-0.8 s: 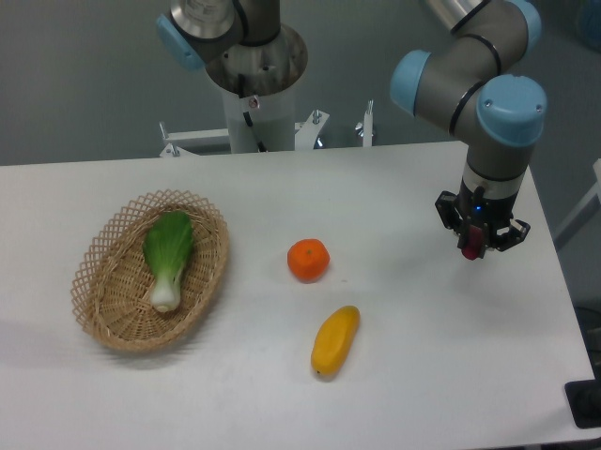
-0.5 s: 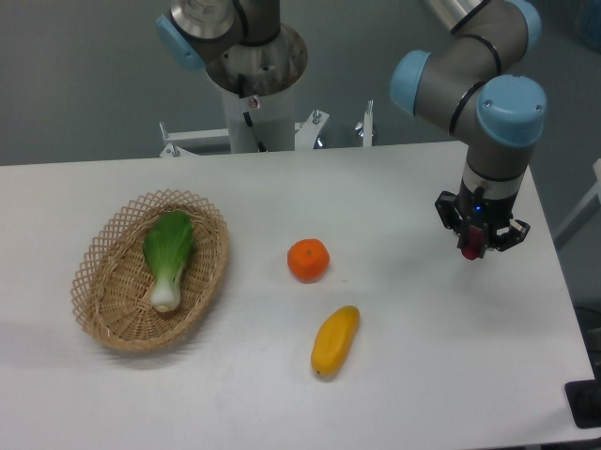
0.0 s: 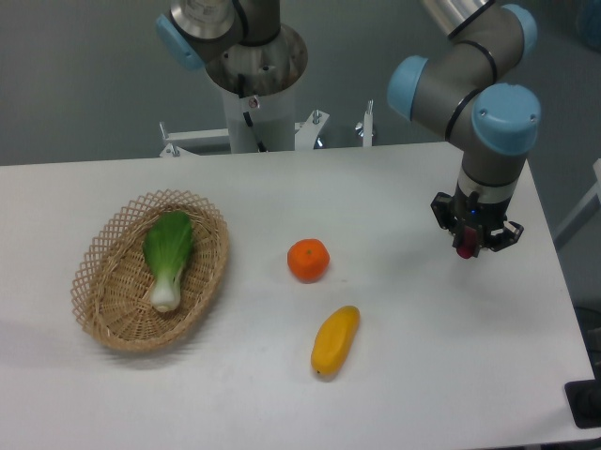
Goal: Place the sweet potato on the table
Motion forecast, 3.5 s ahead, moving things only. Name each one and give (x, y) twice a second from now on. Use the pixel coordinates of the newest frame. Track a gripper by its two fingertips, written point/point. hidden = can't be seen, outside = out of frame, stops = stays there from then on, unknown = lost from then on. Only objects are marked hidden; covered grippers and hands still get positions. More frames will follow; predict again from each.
purple sweet potato: (469, 241) (421, 234) (369, 217) (342, 217) (339, 225) stops
gripper: (474, 249)/(466, 245) (422, 240)/(415, 236) (357, 225)/(351, 220) (332, 227)/(317, 213) (349, 239)/(317, 207) (402, 258)/(363, 227) (461, 264)/(416, 236) (510, 265)/(460, 239)

